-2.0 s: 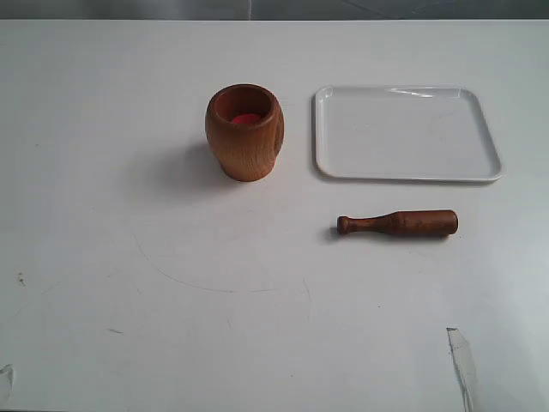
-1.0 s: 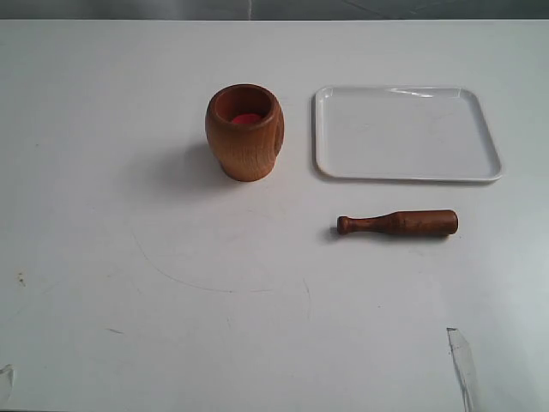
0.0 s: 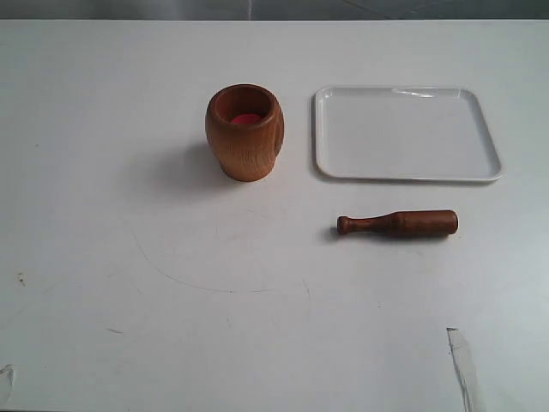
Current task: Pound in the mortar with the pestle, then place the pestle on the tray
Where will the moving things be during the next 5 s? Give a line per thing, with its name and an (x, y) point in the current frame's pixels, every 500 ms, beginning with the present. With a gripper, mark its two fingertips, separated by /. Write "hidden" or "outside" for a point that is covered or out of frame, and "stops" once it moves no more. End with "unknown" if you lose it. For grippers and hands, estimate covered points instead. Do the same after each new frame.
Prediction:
wooden pestle: (400, 223) (400, 223) (400, 223) (400, 223) (400, 223) (400, 223) (400, 223) (402, 235) (395, 147) hidden hidden
robot's right gripper: outside (508, 54)/(508, 54) (415, 167)/(415, 167) (354, 208)/(354, 208) (331, 241)/(329, 206) (336, 251)/(334, 215) (334, 257)/(333, 222) (340, 262)/(339, 246) (319, 168)/(321, 151) outside outside

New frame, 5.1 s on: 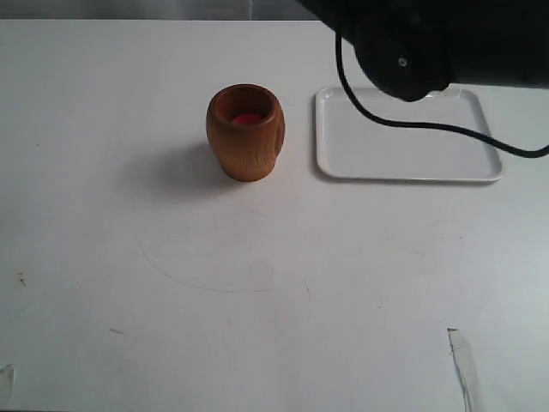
wooden pestle: hidden (212, 29) (232, 64) (240, 73) (239, 67) (238, 39) (239, 42) (237, 52) (238, 14) (235, 82) (238, 43)
robot's right gripper: outside outside (168, 66)/(183, 58) (162, 36)/(178, 27) (163, 32)/(180, 22) (167, 43)/(183, 33) outside (168, 69)/(183, 59) outside (169, 84)/(183, 74) (155, 10)/outside

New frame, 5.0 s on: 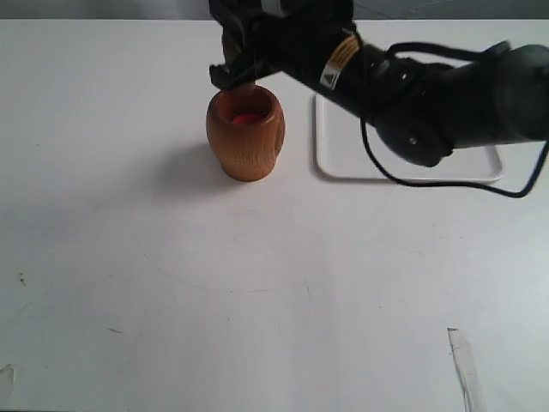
wooden pestle: (238, 43) (362, 4) (449, 19) (407, 110) (408, 138) (407, 145) stops
robot's right gripper: (155, 10)/outside outside outside (340, 103)/(352, 93) (339, 135)/(350, 125) (340, 59)/(363, 40) outside outside (522, 25)/(522, 25) (527, 27)/(527, 27) outside

